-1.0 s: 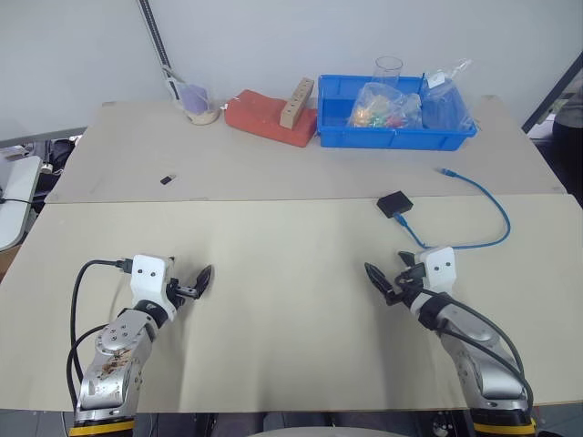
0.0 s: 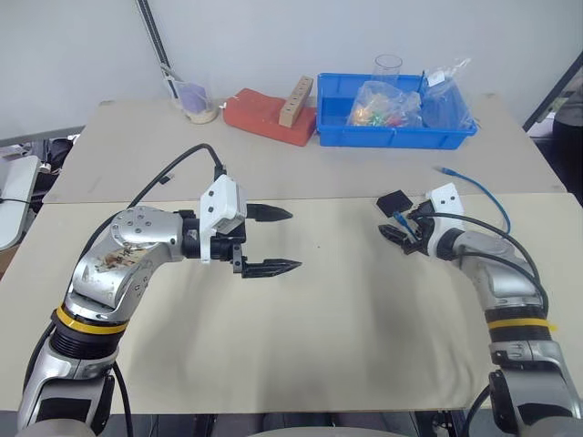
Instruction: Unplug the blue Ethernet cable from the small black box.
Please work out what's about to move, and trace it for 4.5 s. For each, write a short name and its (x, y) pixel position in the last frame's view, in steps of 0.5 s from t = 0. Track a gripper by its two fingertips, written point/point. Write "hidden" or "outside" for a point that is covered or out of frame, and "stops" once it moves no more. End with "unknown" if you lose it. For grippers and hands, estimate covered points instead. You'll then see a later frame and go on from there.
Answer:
small black box: (394, 204) (394, 204) (331, 205) (280, 216) (281, 222) (286, 228) (287, 229) (282, 234) (273, 234) (271, 224)
blue Ethernet cable: (463, 217) (463, 217) (428, 209) (383, 211) (381, 215) (384, 219) (385, 221) (406, 224) (437, 228) (438, 229)
left gripper: (292, 216)/(302, 264) (291, 218)/(301, 267) (267, 198)/(283, 215) (290, 217)/(296, 220) (291, 222)/(297, 225) (295, 229)/(301, 232) (296, 230)/(302, 233) (291, 235)/(297, 238) (282, 234)/(288, 237) (280, 223)/(285, 226)
right gripper: (378, 227)/(406, 215) (393, 220)/(398, 217) (349, 217)/(353, 212) (305, 224)/(305, 215) (307, 241)/(308, 214) (306, 246)/(311, 221) (304, 244)/(308, 229) (332, 250)/(337, 243) (366, 256)/(375, 240) (357, 253)/(375, 221)

